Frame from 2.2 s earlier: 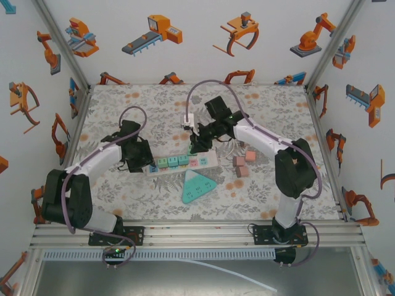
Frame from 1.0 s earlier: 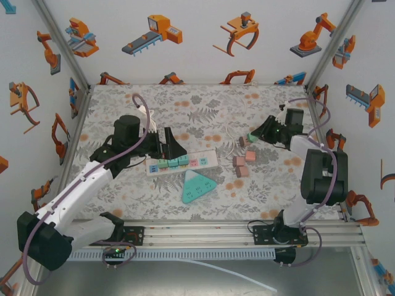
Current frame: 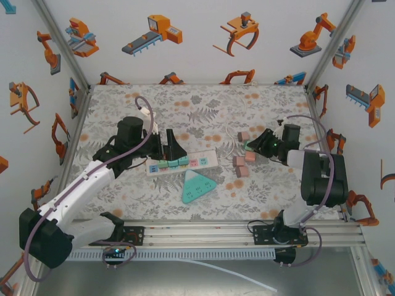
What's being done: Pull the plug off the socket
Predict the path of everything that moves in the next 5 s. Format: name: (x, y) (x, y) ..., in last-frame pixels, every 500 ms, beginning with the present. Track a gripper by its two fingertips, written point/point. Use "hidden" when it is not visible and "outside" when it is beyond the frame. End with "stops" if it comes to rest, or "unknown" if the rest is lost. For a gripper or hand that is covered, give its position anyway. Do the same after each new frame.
teal plug cube: (183, 160) (183, 160) (183, 160) (183, 160) (183, 160) (183, 160) (183, 159) (183, 150) (183, 142) (218, 115) (235, 116)
robot's left gripper: (168, 140)/(184, 142) (164, 140)/(181, 141) (139, 138)/(158, 131) (127, 152)/(144, 141) (135, 161)/(148, 153) (142, 164)/(149, 159) (143, 165)/(151, 160) (143, 164)/(151, 160) (139, 160)/(148, 156) (150, 136)/(160, 134) (167, 141)/(182, 144)
robot's right gripper: (254, 137)/(259, 141) (256, 134)/(262, 139) (223, 108)/(230, 104) (181, 147)/(181, 136) (178, 163)/(176, 154) (177, 161)/(176, 155) (176, 159)/(175, 153) (176, 159)/(175, 153) (177, 140)/(177, 134) (215, 100)/(220, 99) (247, 103)/(250, 106)

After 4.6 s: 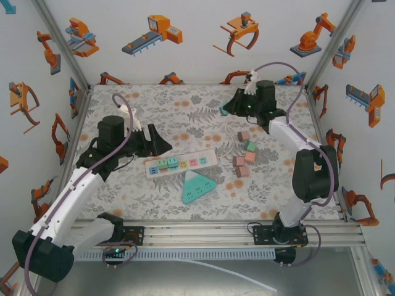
teal plug cube: (225, 110) (238, 118) (242, 122) (243, 126) (243, 126) hidden (243, 126) stops
robot's left gripper: (155, 136)/(167, 135) (168, 141)/(182, 145) (166, 140)/(182, 143) (164, 139)/(180, 142) (156, 139)/(174, 140) (134, 144)/(149, 135) (131, 157)/(142, 147) (137, 164)/(145, 157) (141, 168)/(149, 162) stops
robot's right gripper: (228, 97)/(233, 98) (247, 106)/(251, 109) (245, 113)/(249, 116) (247, 116)/(253, 120) (244, 100)/(252, 102) (196, 119)/(200, 111) (172, 155)/(170, 145) (168, 164)/(166, 156) (167, 163)/(166, 157) (166, 162)/(165, 156) (164, 160)/(164, 155)

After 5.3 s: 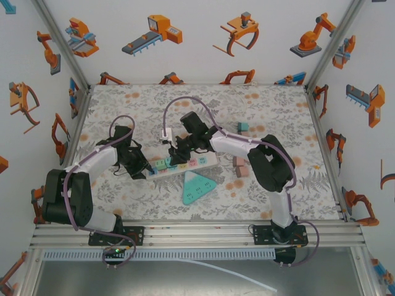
teal plug cube: (170, 162) (170, 160) (168, 154) (217, 125) (246, 110) (245, 116) (246, 118) stops
robot's left gripper: (141, 169)/(148, 164) (141, 170)/(148, 165) (140, 169)/(148, 163) (145, 140)/(153, 134) (170, 128)/(183, 126) (167, 128)/(183, 126) (165, 129)/(181, 126) (155, 131)/(173, 126) (134, 144)/(153, 134) (129, 162)/(143, 153) (135, 167)/(145, 161)
robot's right gripper: (164, 160)/(164, 154) (165, 161)/(164, 155) (163, 152)/(163, 146) (210, 97)/(216, 96) (257, 100)/(261, 104) (251, 106)/(255, 109) (250, 108)/(257, 113) (253, 92)/(261, 95) (198, 105)/(204, 96) (163, 151)/(163, 137) (158, 163)/(157, 151)

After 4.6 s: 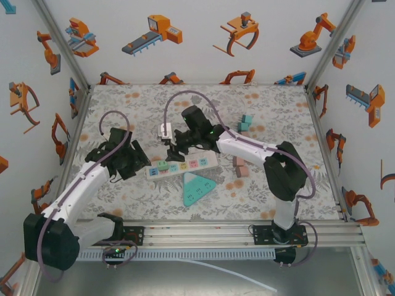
green plug cube: (162, 165) (162, 165) (162, 165) (162, 164) (180, 147) (202, 126) (225, 105) (255, 111) (251, 113) stops
robot's left gripper: (131, 163)/(143, 155) (137, 167)/(146, 162) (142, 170)/(150, 166) (143, 171)/(150, 166) (143, 171)/(150, 166) (139, 153)/(147, 148) (140, 129)/(155, 126) (165, 123)/(181, 132) (165, 122)/(181, 132) (166, 119)/(183, 129) (165, 117)/(183, 127)
robot's right gripper: (160, 155)/(160, 142) (157, 164)/(155, 153) (155, 166)/(154, 160) (154, 165)/(153, 159) (150, 164)/(150, 158) (163, 128)/(165, 122) (230, 89)/(235, 90) (262, 101)/(265, 105) (258, 98)/(262, 101) (255, 101)/(260, 106) (261, 95)/(270, 100)

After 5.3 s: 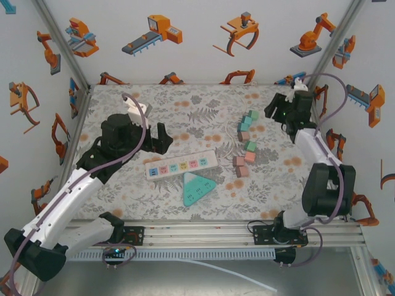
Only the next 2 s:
robot's left gripper: (150, 121)/(171, 129) (116, 144)/(139, 142) (107, 154)/(129, 152) (108, 151)/(129, 147) (114, 140)/(134, 138)
robot's right gripper: (272, 101)/(283, 104) (267, 134)/(287, 139) (264, 139)/(284, 141) stops

